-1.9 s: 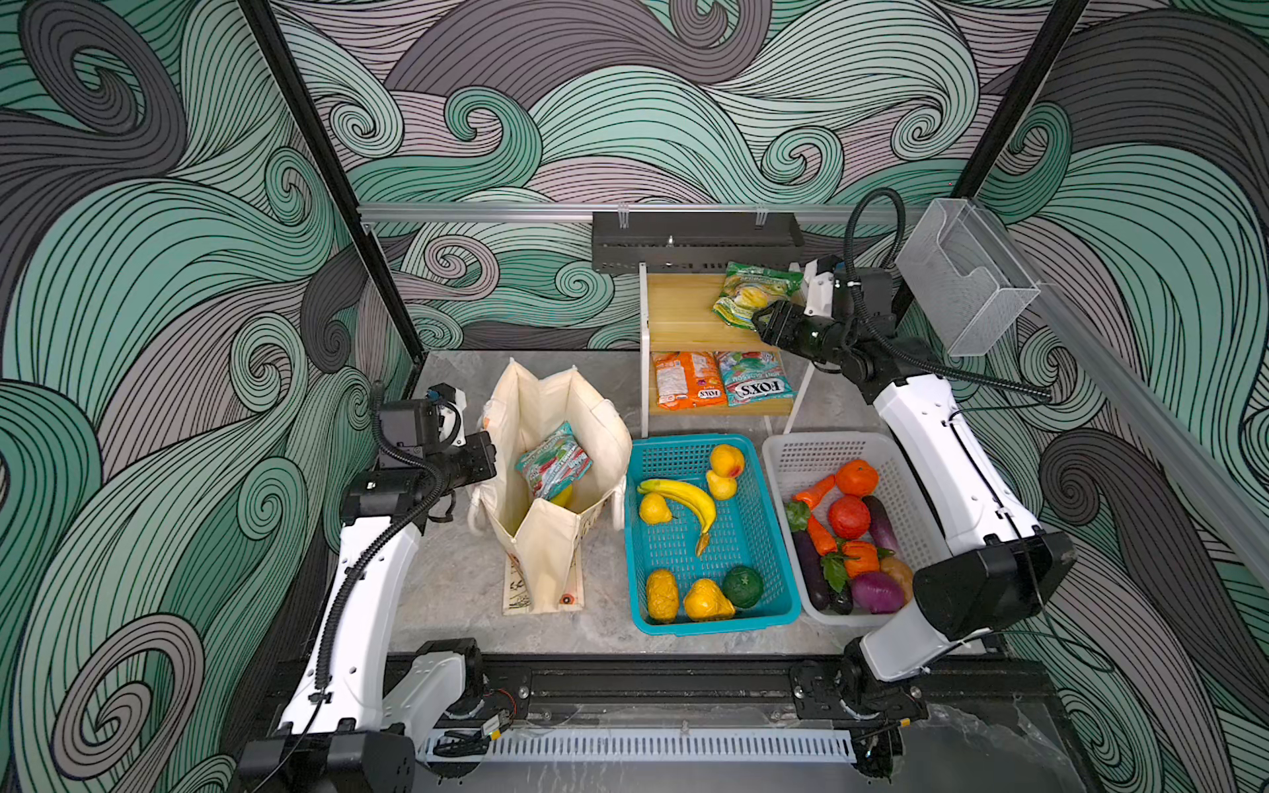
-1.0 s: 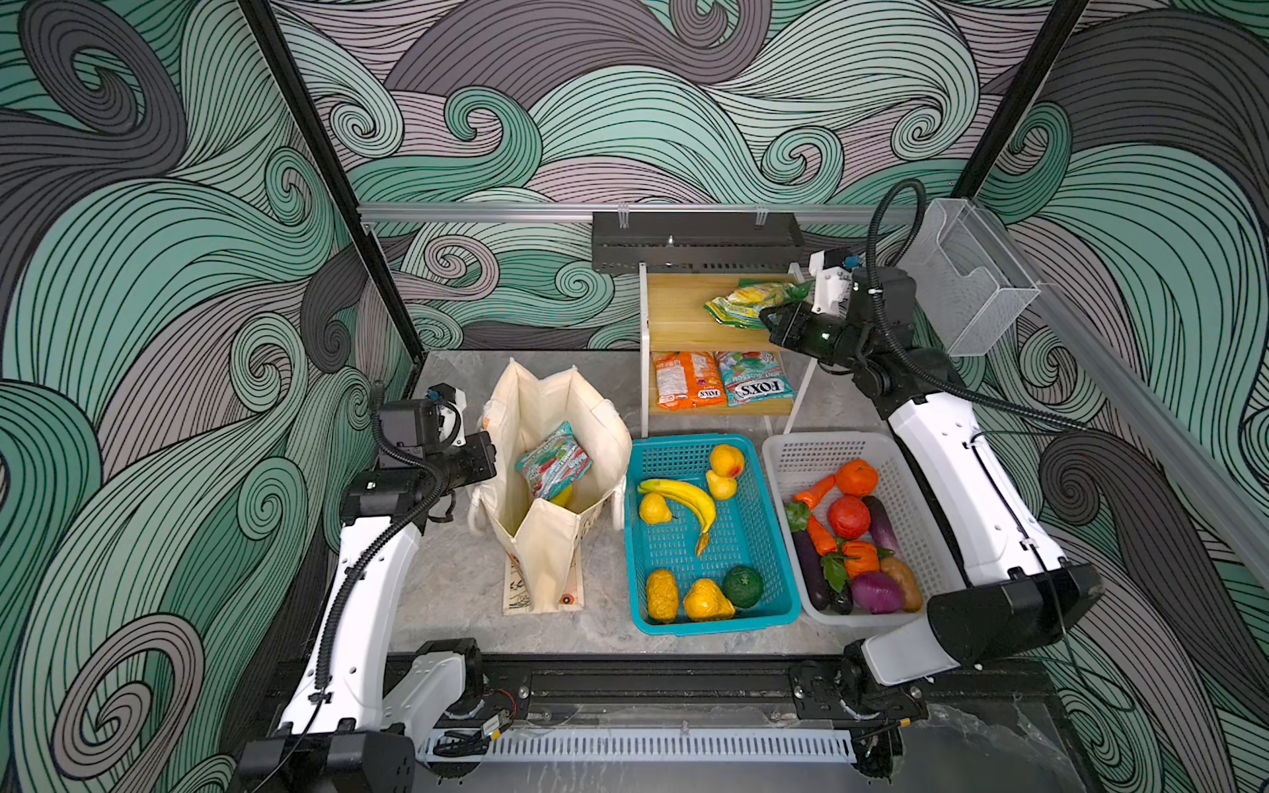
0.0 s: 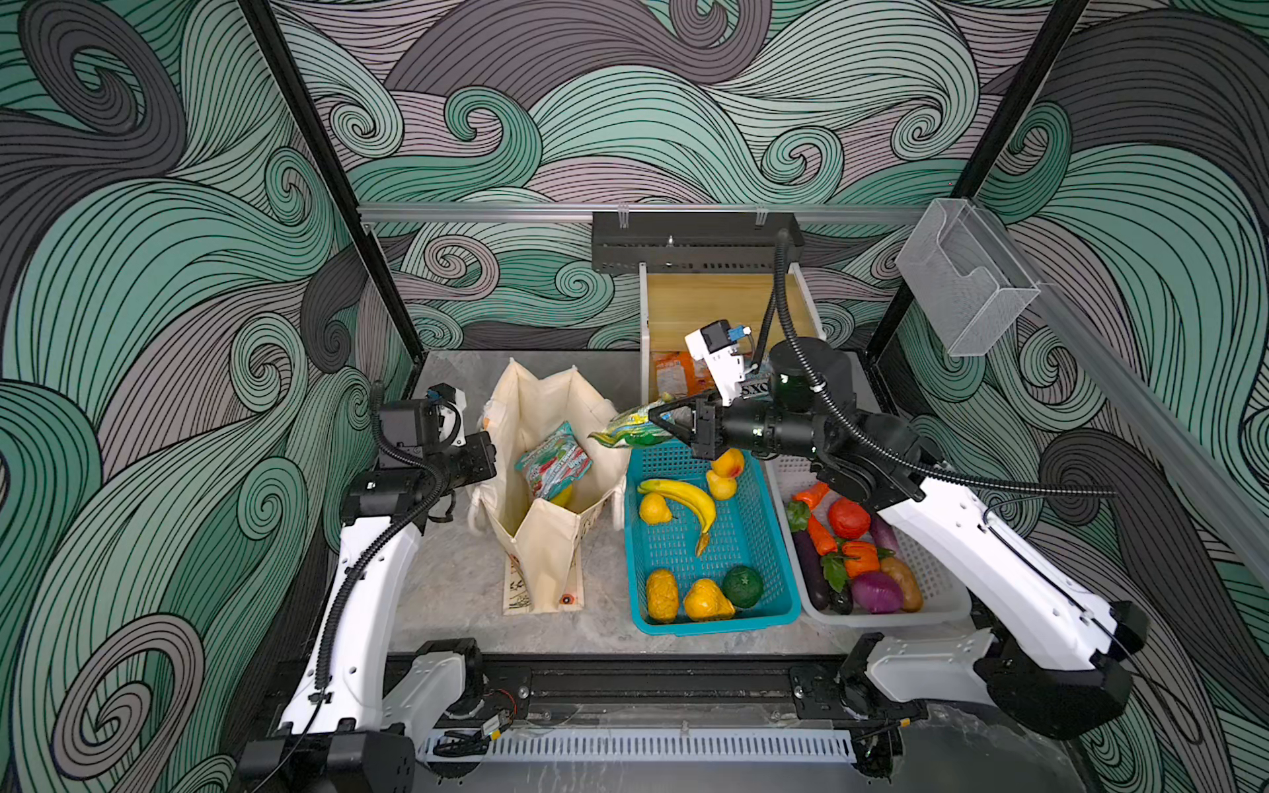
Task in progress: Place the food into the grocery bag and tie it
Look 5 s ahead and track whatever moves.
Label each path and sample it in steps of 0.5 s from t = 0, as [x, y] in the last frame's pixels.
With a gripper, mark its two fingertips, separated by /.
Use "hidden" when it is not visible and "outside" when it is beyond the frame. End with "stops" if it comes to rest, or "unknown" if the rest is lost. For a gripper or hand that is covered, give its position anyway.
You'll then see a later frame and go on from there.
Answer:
green and yellow candy packet: [634, 428] [539, 482] [535, 498] [536, 490] [533, 490] [529, 495] [529, 500] [538, 496] stops
robot's left gripper: [493, 450]/[494, 450] [493, 451]/[494, 450] [493, 450]/[493, 450] [493, 451]/[494, 450] [493, 450]/[493, 450] [491, 451]/[492, 451] [443, 433]/[444, 433] [453, 434]/[454, 434] [474, 445]/[475, 444] stops
robot's right gripper: [650, 414]/[650, 414] [554, 468]/[555, 467] [552, 496]/[553, 496] [557, 512]/[568, 506] [587, 480]/[625, 461] [609, 474]/[621, 471] [621, 453]/[622, 453] [616, 438]/[616, 438] [612, 450]/[613, 449] [646, 442]/[689, 422] [764, 462]/[815, 458]

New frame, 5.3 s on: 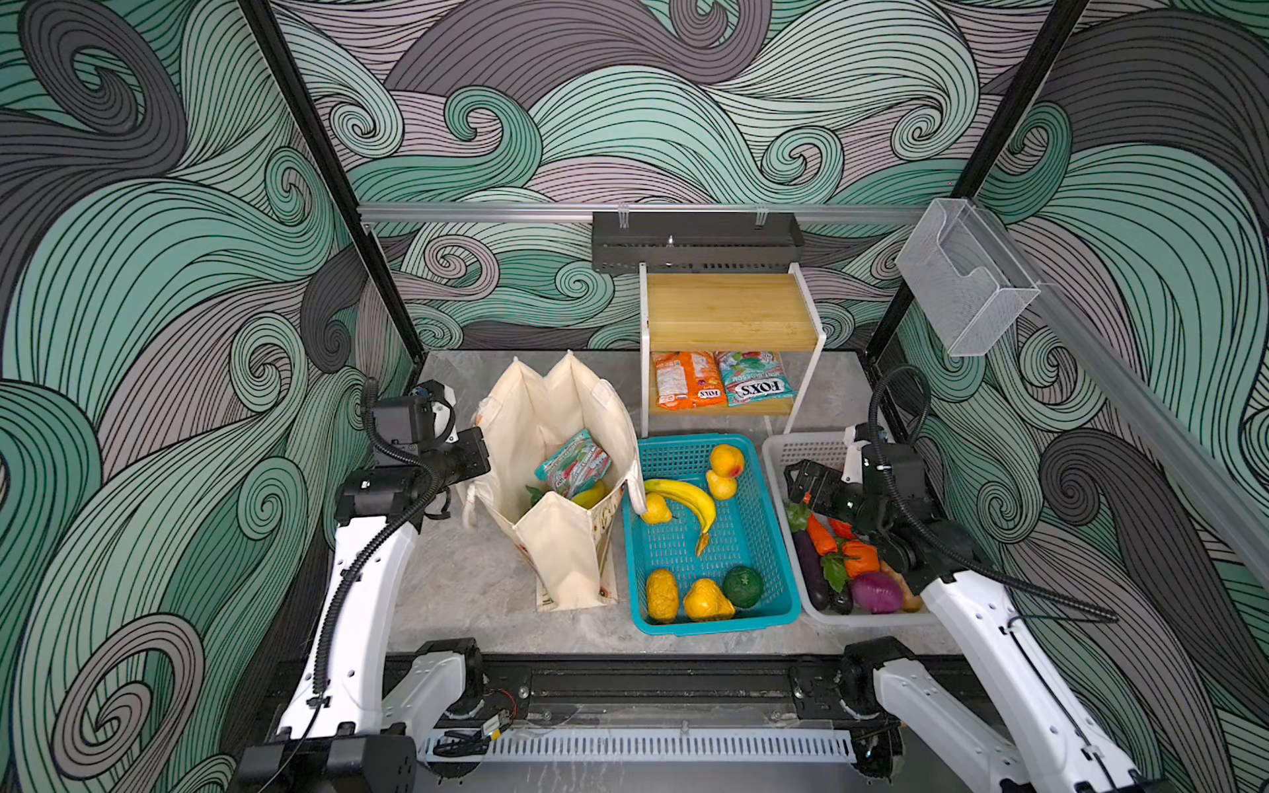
orange toy carrot: [811, 498] [811, 498] [811, 498] [811, 498] [809, 496] [807, 491] [805, 487] [813, 479] [809, 453] [732, 421] [609, 410]
robot's right gripper: [787, 471]/[833, 487] [803, 470]/[830, 505] [811, 476]/[826, 515] [808, 476]/[819, 510] [803, 478]/[811, 506] [796, 483]/[801, 500] [787, 481]/[791, 496] [798, 471]/[802, 487] [804, 446]/[811, 459] [730, 423]/[739, 428] [593, 420]/[605, 417]

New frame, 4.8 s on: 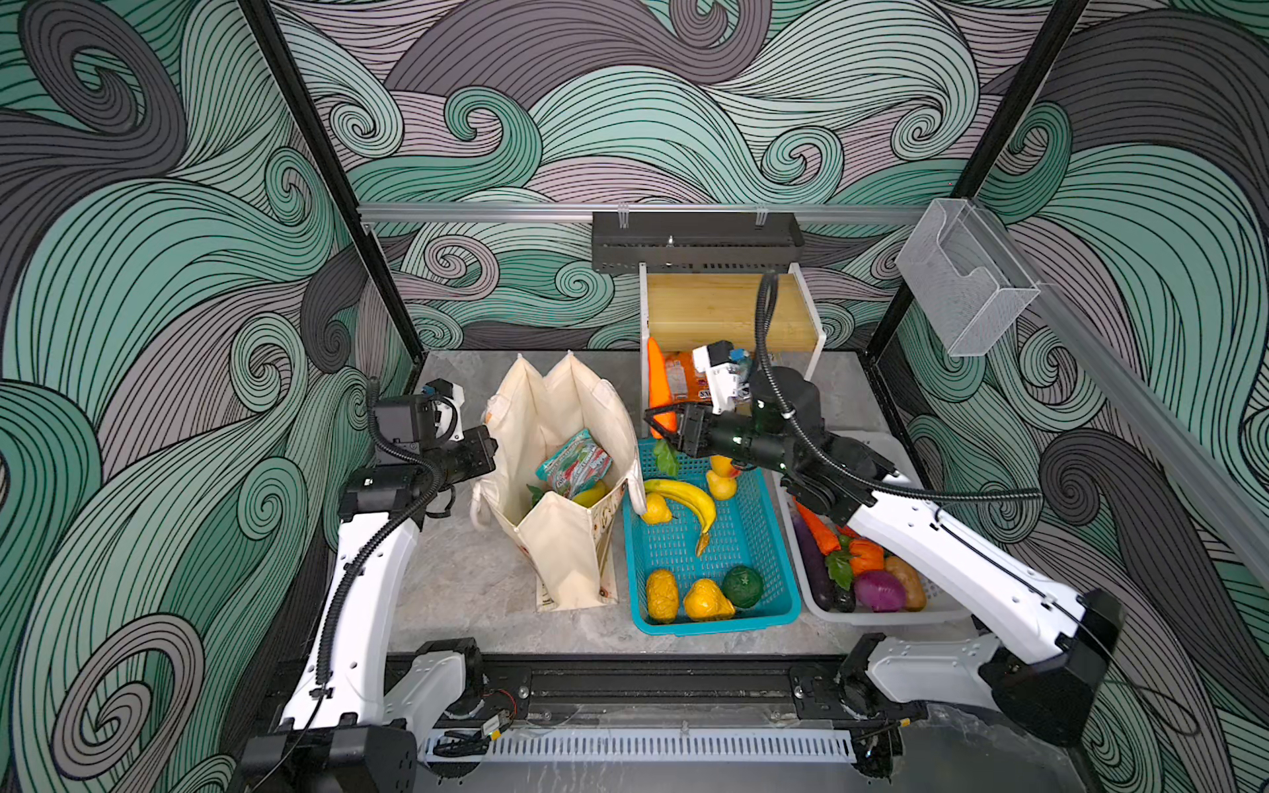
orange toy carrot: [660, 404] [577, 425] [565, 453] [565, 465] [563, 468] [567, 476] stops
robot's right gripper: [644, 416]/[656, 416] [549, 446]/[564, 442] [563, 469]/[578, 463] [568, 480]/[582, 473] [565, 483]/[585, 473] [560, 450]/[608, 428] [641, 446]/[689, 430] [781, 463]/[829, 484] [831, 516]/[854, 559] [866, 530]/[900, 576] [868, 547]/[905, 587]

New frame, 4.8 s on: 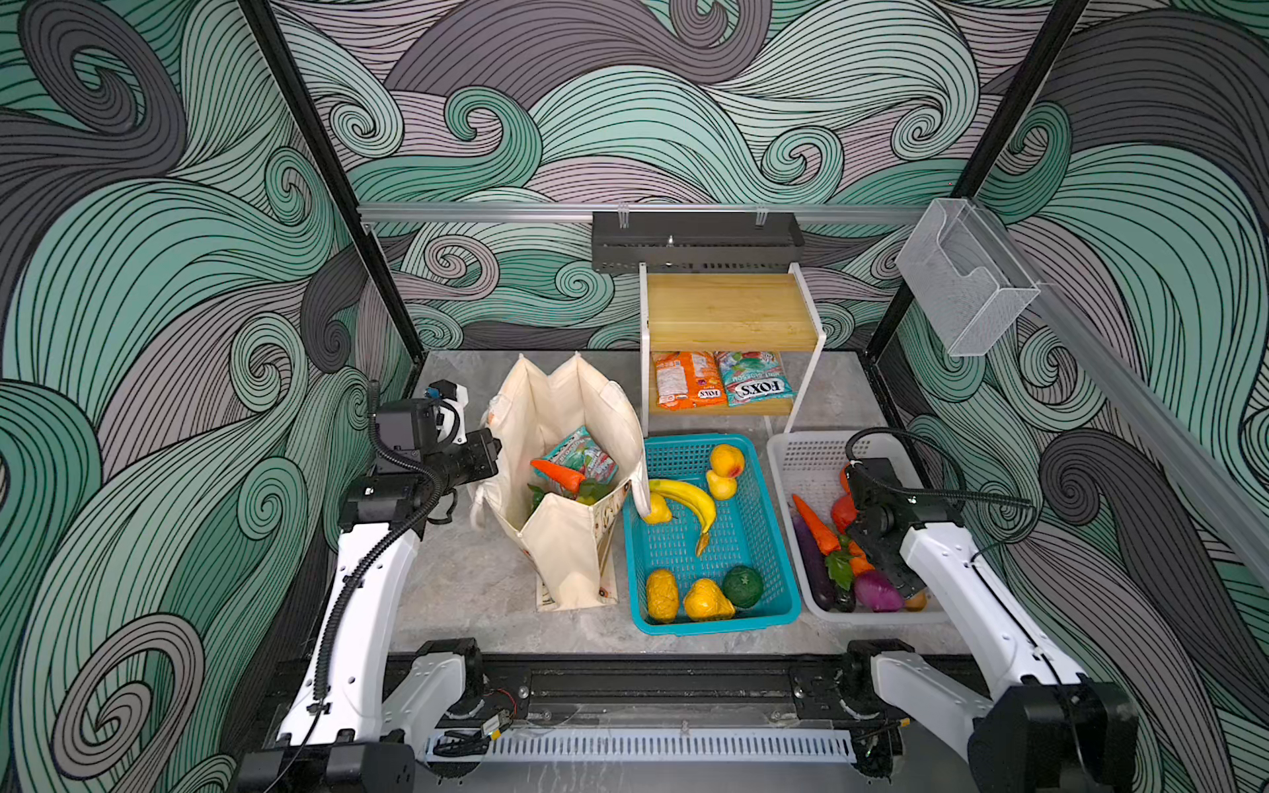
purple onion: [878, 591] [855, 591] stops
dark purple eggplant: [813, 563] [807, 537] [803, 523] stops
robot's right gripper: [873, 541]/[910, 582] [847, 539]/[877, 575] [849, 525]/[881, 564] [845, 512]/[877, 543] [849, 531]/[884, 561] [860, 555]/[890, 589] [856, 551]/[884, 578] [850, 546]/[885, 578] [855, 542]/[888, 573] [847, 544]/[879, 574] [853, 539]/[877, 562]

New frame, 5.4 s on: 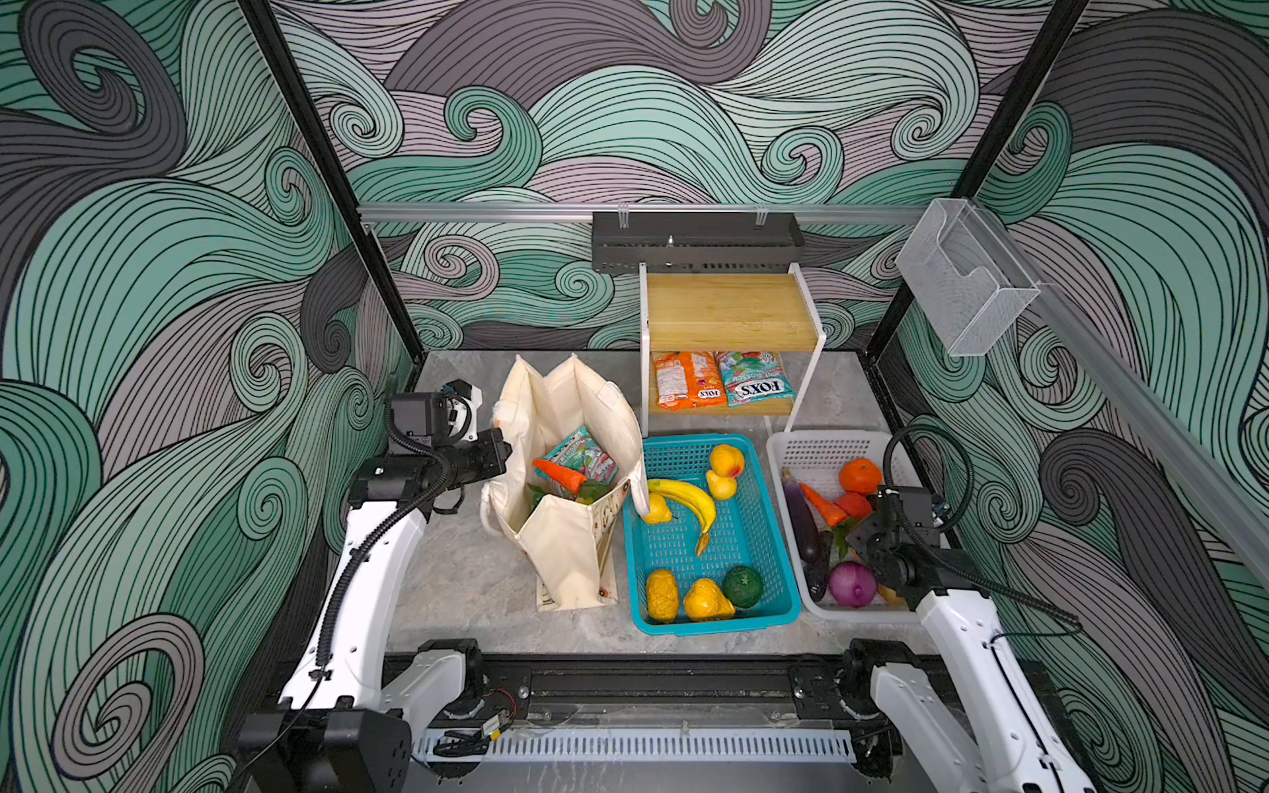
robot's right gripper: [859, 531]/[881, 554] [843, 531]/[868, 554] [848, 541]/[877, 565] [845, 546]/[883, 580] [855, 547]/[890, 580] [865, 548]/[886, 570] [870, 538]/[892, 560] [870, 533]/[897, 570] [868, 528]/[891, 571] [866, 533]/[886, 574] [869, 536]/[883, 562]

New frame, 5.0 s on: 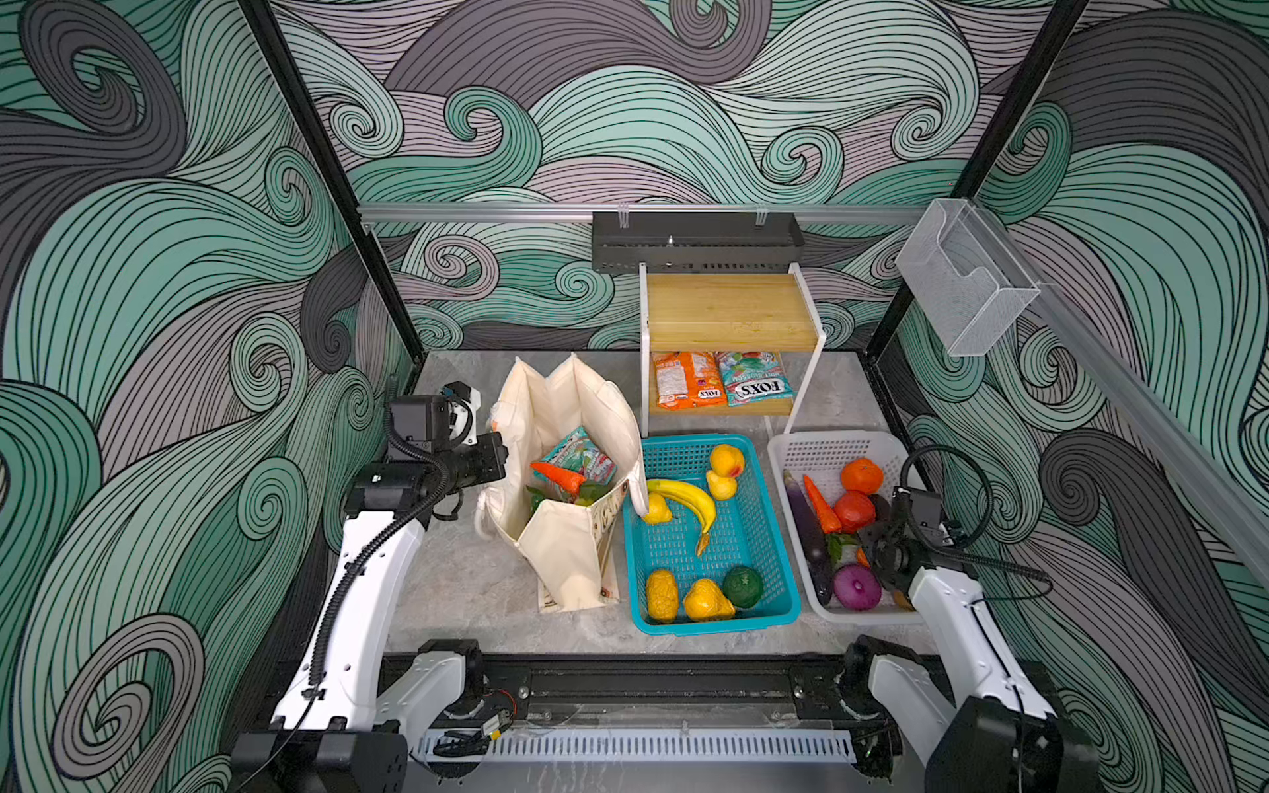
orange bell pepper: [872, 551] [880, 537] [864, 471] [768, 454] [653, 448] [560, 453] [555, 471] hidden hidden hidden [557, 466]
robot's left gripper: [505, 453]/[506, 452] [505, 453]/[506, 452] [505, 453]/[506, 452] [504, 454]/[505, 454] [508, 452]/[509, 452] [510, 450]/[511, 450] [510, 450]/[511, 450] [509, 450]/[510, 450] [500, 450]/[500, 450] [496, 450]/[496, 450] [479, 434]/[480, 434]
robot's right gripper: [869, 536]/[883, 562] [879, 517]/[892, 544] [864, 452]/[875, 476] [744, 400]/[758, 411] [575, 425]/[596, 419] [550, 460]/[573, 448] [551, 477]/[572, 462] [539, 487]/[568, 467] [539, 462]/[582, 434] [606, 442]/[647, 427] [616, 442]/[617, 442]

